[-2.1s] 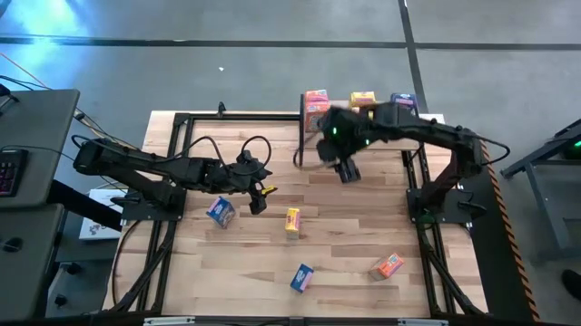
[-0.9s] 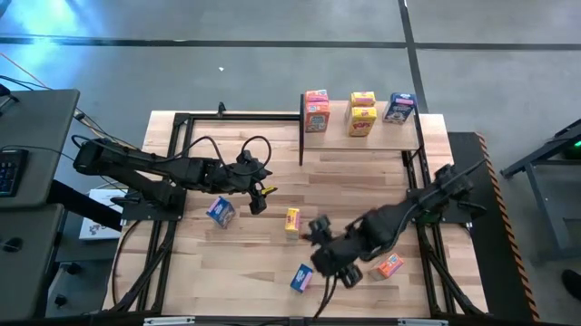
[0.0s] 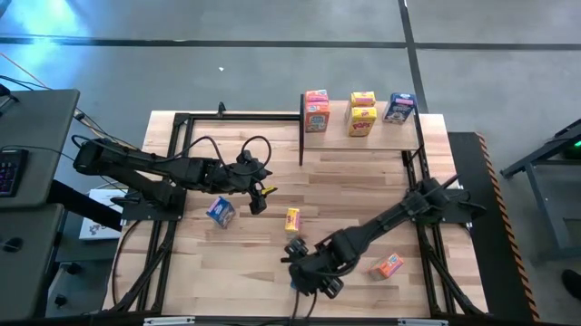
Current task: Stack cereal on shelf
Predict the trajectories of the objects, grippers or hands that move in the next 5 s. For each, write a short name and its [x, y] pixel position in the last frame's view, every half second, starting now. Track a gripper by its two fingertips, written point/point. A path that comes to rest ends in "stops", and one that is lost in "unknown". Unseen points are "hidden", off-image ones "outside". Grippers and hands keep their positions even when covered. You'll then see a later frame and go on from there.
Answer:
blue cereal box: [302, 278] hidden hidden hidden [319, 235] [338, 197] [368, 169] [387, 146] [398, 133] stops
robot's right gripper: [310, 281]/[296, 265] [311, 282]/[298, 266] [311, 280]/[300, 267] [313, 272]/[304, 260] [325, 245]/[318, 232] [347, 202]/[344, 188] [374, 170]/[374, 156] [395, 152]/[399, 139] [404, 139]/[410, 126] stops

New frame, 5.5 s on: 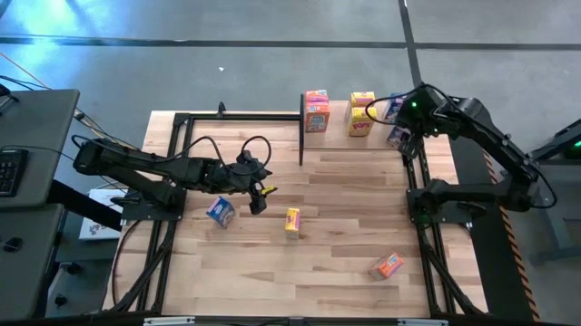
robot's right gripper: [402, 136]/[409, 123] [402, 131]/[409, 117] [404, 128]/[412, 114] [398, 149]/[408, 140] [399, 156]/[410, 147] [399, 150]/[411, 142] [396, 151]/[408, 143] [402, 155]/[414, 149] [407, 145]/[421, 140] [400, 139]/[415, 135] [402, 137]/[417, 133]

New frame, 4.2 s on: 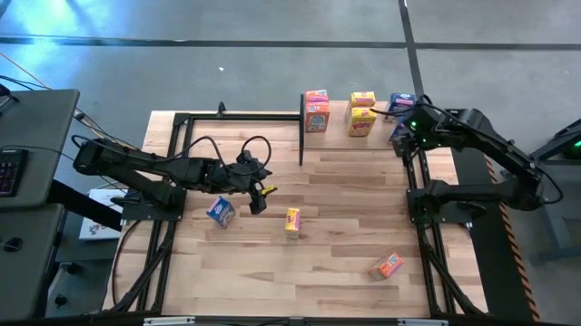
robot's right gripper: [405, 142]/[419, 138] [399, 137]/[414, 133] [398, 142]/[412, 138] [390, 144]/[404, 139] [391, 142]/[405, 137] [389, 141]/[403, 136] [388, 138]/[402, 133] [389, 136]/[403, 131] [388, 137]/[402, 131] [383, 152]/[395, 145] [380, 188]/[387, 176]

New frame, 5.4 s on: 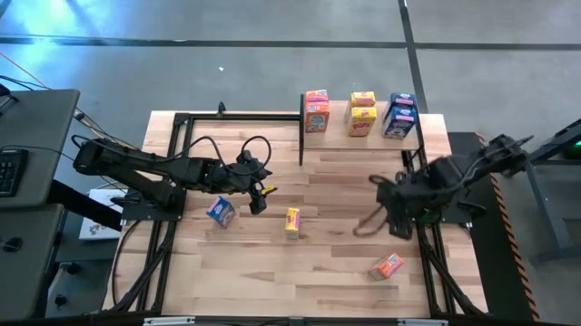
orange cereal box: [387, 267] hidden hidden hidden hidden hidden hidden hidden hidden [320, 140] [317, 132]
robot's right gripper: [387, 221]/[389, 206] [396, 257]/[393, 235] [399, 272]/[393, 250] [395, 275]/[388, 255] [391, 272]/[388, 256] [379, 267]/[377, 254] [358, 249]/[357, 236] [341, 219]/[341, 209] [335, 170]/[336, 160] [329, 143]/[329, 133] [325, 134]/[326, 125]

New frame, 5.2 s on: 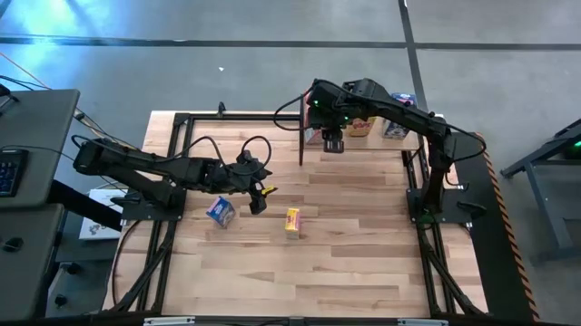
robot's right gripper: [325, 134]/[325, 124] [324, 136]/[324, 124] [323, 137]/[323, 123] [326, 131]/[327, 115] [330, 131]/[333, 114] [340, 136]/[343, 121] [334, 139]/[337, 123] [331, 138]/[334, 122] [339, 142]/[341, 126] [351, 151]/[356, 133] [354, 171]/[358, 154]

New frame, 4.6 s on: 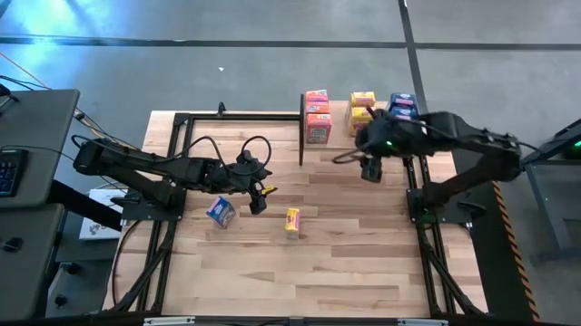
robot's right gripper: [352, 155]/[357, 138] [352, 175]/[355, 158] [352, 191]/[353, 176] [359, 196]/[358, 181] [362, 205]/[360, 189] [361, 208]/[359, 193] [363, 202]/[361, 186] stops

